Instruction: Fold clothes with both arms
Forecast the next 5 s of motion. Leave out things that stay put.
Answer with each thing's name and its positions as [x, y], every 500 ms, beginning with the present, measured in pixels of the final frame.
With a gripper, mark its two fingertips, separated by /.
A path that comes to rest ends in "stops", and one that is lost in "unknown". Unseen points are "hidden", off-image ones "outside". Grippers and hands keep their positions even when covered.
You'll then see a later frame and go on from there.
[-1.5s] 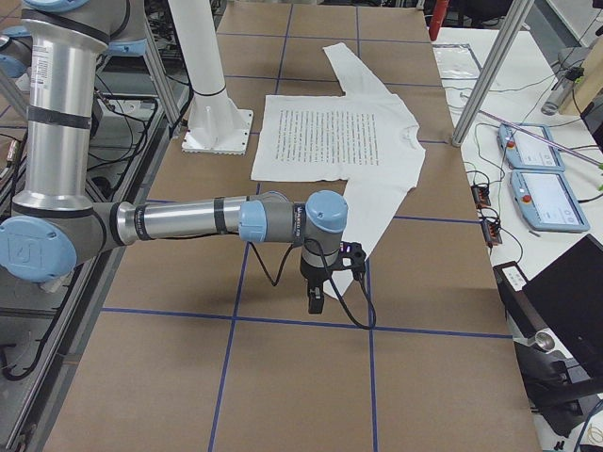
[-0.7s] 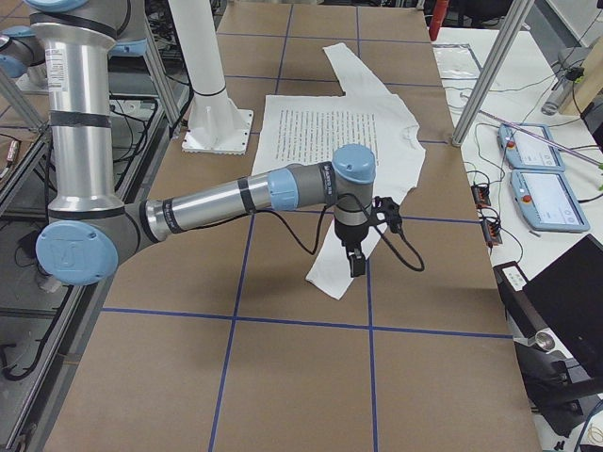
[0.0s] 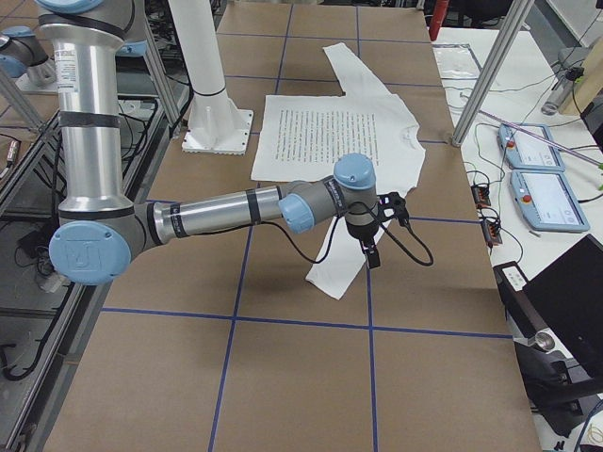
white long-sleeve shirt: [347, 153] [347, 153] [347, 153] [347, 153] [347, 153] [347, 151] [346, 146] [345, 140] [343, 136] stops
robot's right gripper: [362, 240]/[372, 267] [352, 261]/[356, 285] [339, 277]/[340, 296] [335, 283]/[336, 301] [337, 287]/[338, 292] [349, 263]/[349, 264] [371, 209]/[371, 210] [390, 145]/[390, 145] [394, 100]/[394, 101] [389, 79]/[389, 80] [380, 72]/[379, 81]

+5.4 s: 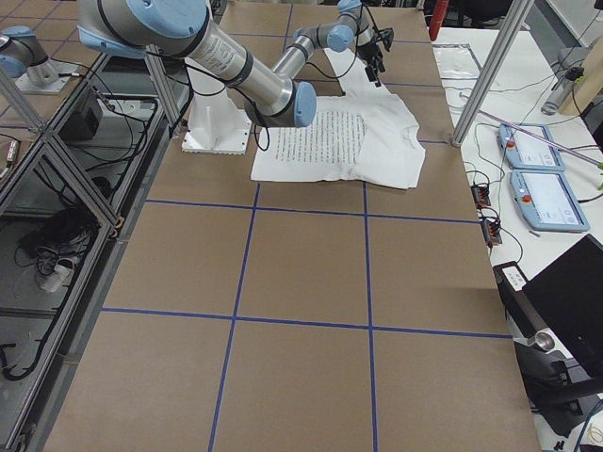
robot's left gripper: outside [362, 11]/[354, 21] [343, 35]/[335, 43] [335, 43]/[326, 51] [331, 46]/[323, 54] [327, 49]/[322, 53] [325, 49]/[325, 49] [349, 41]/[349, 41] [379, 45]/[379, 45] [385, 75]/[385, 75] [370, 107]/[370, 107]
robot's right gripper: [382, 73]/[379, 87] [368, 91]/[366, 106] [360, 132]/[365, 150] [357, 144]/[363, 163] stops

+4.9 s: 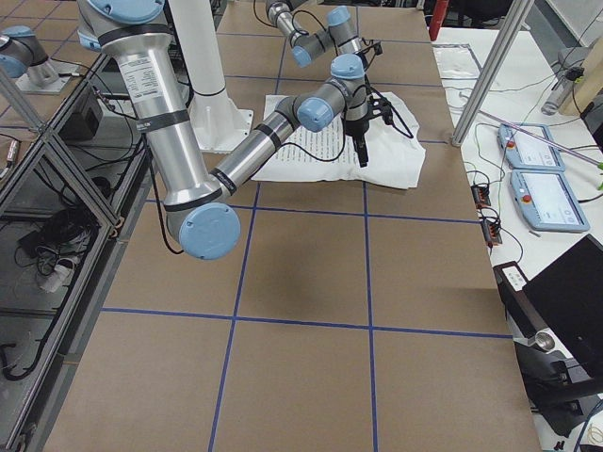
robot's left gripper: [373, 104]/[373, 104] [349, 126]/[349, 126] [344, 128]/[341, 132] [340, 92]/[332, 100] [319, 74]/[312, 82] [289, 82]/[284, 92] [271, 90]/[268, 99] [269, 95]/[266, 101] [267, 99]/[267, 100] [268, 97]/[268, 98] [268, 93]/[268, 93]
robot's right gripper: [357, 146]/[363, 166] [357, 147]/[363, 167] [357, 146]/[362, 165] [342, 134]/[342, 152] [294, 132]/[291, 150] [273, 141]/[268, 158] [271, 142]/[267, 159] [272, 142]/[267, 159] [271, 142]/[267, 159] [270, 149]/[266, 167] [262, 162]/[260, 176]

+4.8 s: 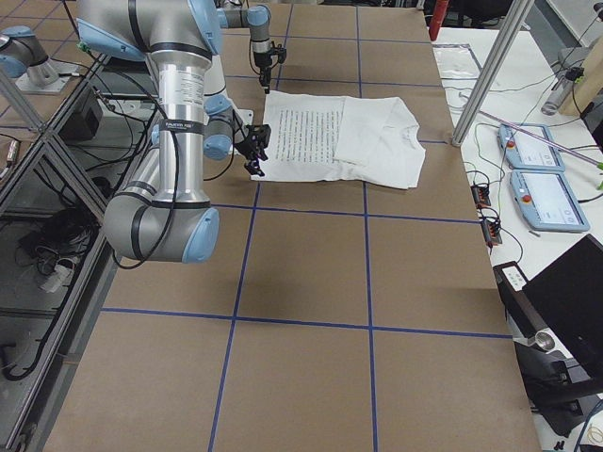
white long-sleeve shirt: [338, 140] [338, 140] [338, 139] [338, 139] [338, 139] [338, 137] [338, 135] [337, 131] [337, 128] [343, 131] [349, 133]
robot's left gripper: [268, 94]/[268, 94] [268, 93]/[268, 93] [268, 92]/[268, 92] [268, 92]/[268, 92] [268, 91]/[268, 91] [268, 90]/[268, 90] [260, 70]/[259, 70] [265, 41]/[265, 41] [310, 36]/[310, 36] [351, 42]/[351, 42] [374, 64]/[374, 65]
robot's right gripper: [266, 160]/[263, 176] [260, 166]/[258, 177] [260, 169]/[258, 179] [260, 173]/[259, 181] [259, 175]/[259, 181] [260, 172]/[260, 173] [253, 147]/[253, 148] [257, 121]/[257, 122] [293, 113]/[293, 113] [337, 115]/[337, 115] [368, 133]/[368, 134]

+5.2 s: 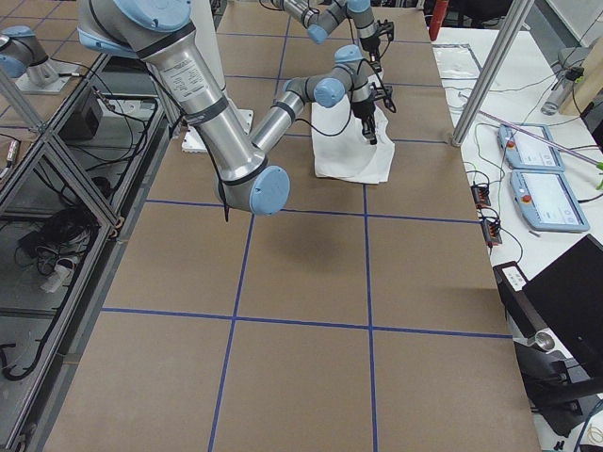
white long-sleeve shirt: [351, 135] [351, 137] [351, 139] [351, 139] [351, 139] [351, 139] [351, 139] [351, 138] [360, 125] [374, 106] [379, 101]
robot's left gripper: [379, 72]/[379, 72] [376, 88]/[376, 88] [372, 93]/[372, 94] [365, 81]/[362, 89] [339, 78]/[334, 87] [323, 89]/[320, 98] [317, 96]/[315, 103] [317, 98]/[317, 99] [347, 77]/[347, 77] [395, 66]/[395, 67] [411, 64]/[410, 69]
robot's right gripper: [374, 144]/[374, 144] [378, 161]/[378, 161] [378, 161]/[377, 163] [376, 149]/[375, 161] [372, 146]/[371, 161] [370, 145]/[370, 160] [370, 145]/[370, 160] [370, 143]/[369, 158] [368, 142]/[368, 157] [365, 138]/[365, 153] [362, 130]/[361, 146]

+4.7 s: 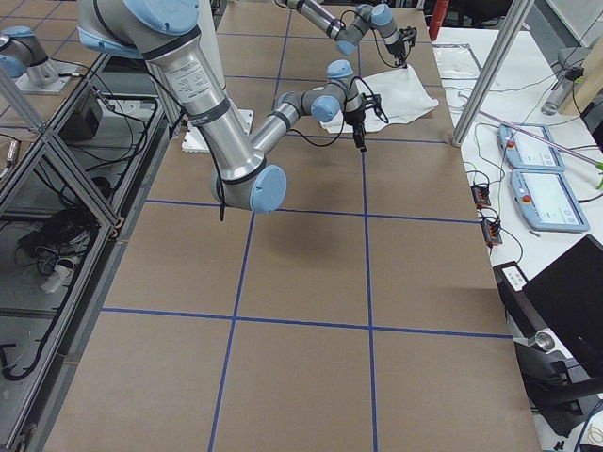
white long-sleeve shirt: [379, 100] [379, 101] [379, 103] [379, 104] [379, 104] [376, 107] [367, 117] [358, 128] [354, 131] stops
robot's left gripper: [405, 68]/[405, 69] [409, 59]/[407, 68] [403, 51]/[398, 63] [402, 50]/[397, 62] [401, 50]/[396, 62] [401, 50]/[397, 62] [401, 50]/[396, 62] [400, 49]/[395, 61] [399, 49]/[394, 61] stops
robot's right gripper: [363, 136]/[364, 151] [363, 124]/[361, 140] [367, 118]/[364, 130] [370, 122]/[367, 132] [369, 126]/[367, 134] [367, 128]/[367, 129] [360, 128]/[360, 129] [336, 146]/[336, 146] [329, 143]/[328, 149] [336, 124]/[336, 137] [331, 134]/[333, 144]

